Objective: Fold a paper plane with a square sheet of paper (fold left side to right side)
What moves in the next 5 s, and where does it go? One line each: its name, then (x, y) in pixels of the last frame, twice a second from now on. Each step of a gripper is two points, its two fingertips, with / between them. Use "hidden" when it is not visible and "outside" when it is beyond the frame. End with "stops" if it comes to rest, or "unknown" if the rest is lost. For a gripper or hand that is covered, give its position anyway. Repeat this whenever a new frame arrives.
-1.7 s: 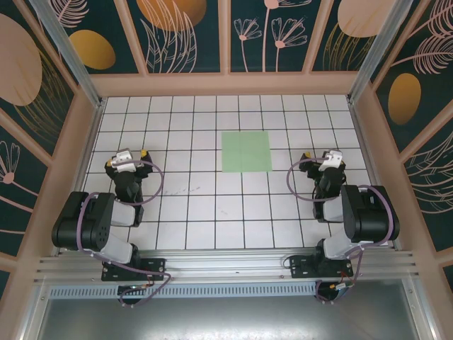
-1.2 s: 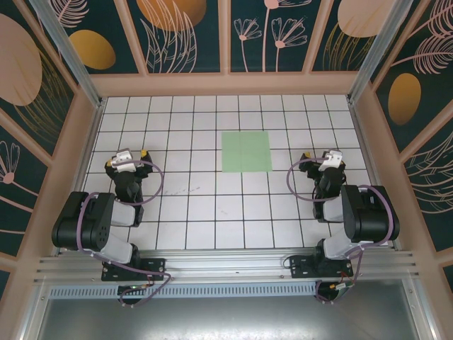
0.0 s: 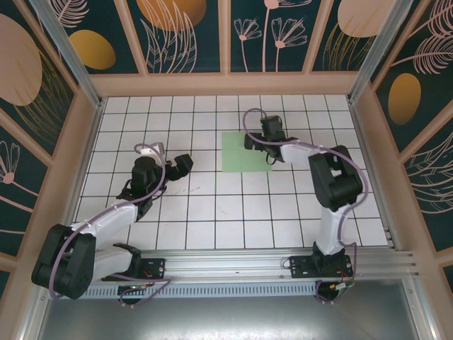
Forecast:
green square paper sheet: (246, 151) (242, 159) (236, 167) (228, 177) (228, 177) (228, 177) (228, 177) (224, 176) (242, 171) (266, 166) (285, 161)
robot's left gripper: (171, 162)/(189, 157) (176, 165)/(193, 160) (176, 166)/(194, 160) (187, 173)/(201, 167) (206, 185)/(214, 181) (208, 188)/(215, 185) (208, 188)/(215, 185) (206, 186)/(214, 183) (181, 159)/(195, 153) (194, 135)/(205, 140) (193, 137)/(205, 140)
robot's right gripper: (250, 140)/(272, 141) (238, 146)/(259, 145) (227, 165)/(249, 163) (222, 170)/(245, 168) (231, 157)/(254, 155) (230, 161)/(252, 158) (224, 166)/(246, 163) (224, 172)/(236, 170) (234, 153)/(242, 152) (241, 135)/(244, 131) (248, 136)/(256, 134)

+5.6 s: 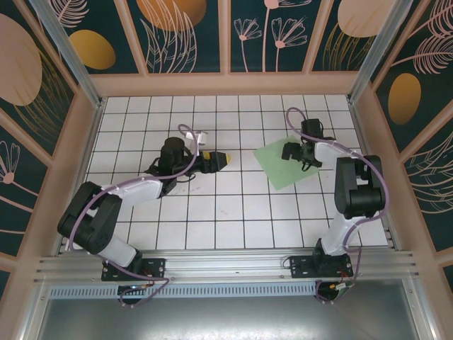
green square paper sheet: (285, 161) (285, 161) (277, 162) (267, 164) (262, 162) (257, 156) (256, 137) (237, 140) (234, 143) (233, 155) (226, 170)
robot's left gripper: (218, 156)/(229, 157) (220, 156)/(232, 156) (219, 157)/(231, 157) (216, 156)/(229, 156) (213, 151)/(227, 151) (197, 149)/(210, 149) (201, 136)/(211, 144) (206, 114)/(216, 131) (216, 127)/(218, 134) (214, 143)/(214, 143) (207, 164)/(207, 164)
robot's right gripper: (288, 155)/(310, 160) (296, 157)/(318, 163) (287, 160)/(308, 166) (276, 161)/(292, 162) (268, 164)/(274, 164) (262, 154)/(265, 155) (257, 136)/(258, 135) (245, 141)/(246, 138) (244, 144)/(244, 141) (255, 133)/(265, 126) (265, 136)/(277, 137)

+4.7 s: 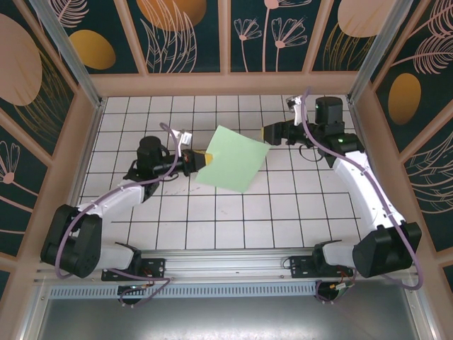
green square paper sheet: (233, 159) (222, 177) (222, 178) (222, 179) (225, 180) (229, 180) (229, 179) (230, 179) (231, 179) stops
robot's left gripper: (211, 156)/(211, 156) (205, 169)/(205, 169) (202, 173)/(202, 173) (202, 174)/(203, 174) (209, 173)/(216, 170) (219, 176)/(224, 173) (221, 176)/(223, 175) (221, 176)/(223, 175) (213, 171)/(221, 168) (214, 175)/(224, 171) (217, 175)/(226, 173)
robot's right gripper: (262, 131)/(278, 126) (261, 145)/(266, 147) (247, 167)/(247, 167) (241, 174)/(241, 174) (241, 175)/(242, 175) (239, 166)/(244, 168) (228, 166)/(234, 169) (228, 170)/(228, 170) (236, 171)/(237, 171) (243, 173)/(244, 173) (244, 174)/(244, 174)

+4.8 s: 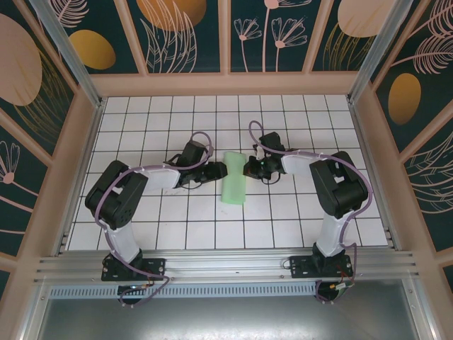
robot's right gripper: (244, 173)/(245, 174) (243, 172)/(243, 172) (243, 175)/(243, 175) (244, 175)/(244, 175) (244, 174)/(251, 176) (260, 161)/(272, 166) (260, 161)/(272, 167) stops

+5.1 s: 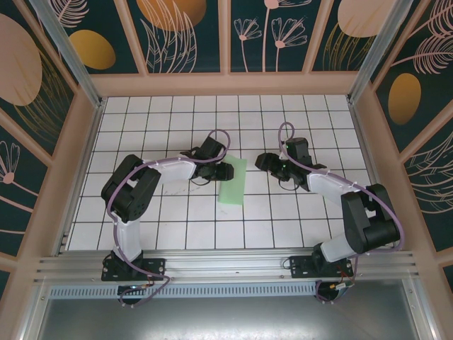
robot's left gripper: (220, 175)/(230, 175) (220, 175)/(230, 175) (220, 175)/(230, 175) (220, 175)/(230, 175) (220, 175)/(230, 175) (220, 175)/(230, 175) (215, 169)/(229, 169) (229, 173)/(236, 173) (227, 180)/(232, 180) (223, 181)/(228, 181) (218, 175)/(222, 175)
robot's right gripper: (257, 163)/(268, 169) (256, 163)/(267, 169) (255, 162)/(267, 168) (253, 166)/(260, 169) (244, 172)/(244, 172) (242, 178)/(243, 178) stops

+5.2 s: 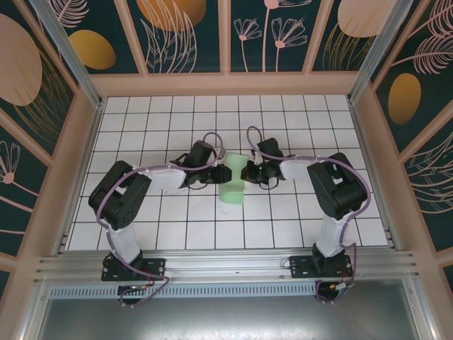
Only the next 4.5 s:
robot's left gripper: (227, 176)/(231, 176) (227, 180)/(231, 180) (227, 181)/(230, 181) (227, 181)/(230, 181) (226, 181)/(231, 181) (226, 182)/(230, 182) (227, 188)/(229, 188) (225, 198)/(228, 198) (223, 202)/(226, 203) (227, 176)/(229, 176)
robot's right gripper: (242, 178)/(242, 178) (242, 178)/(242, 178) (241, 166)/(242, 166) (235, 164)/(236, 165) stops

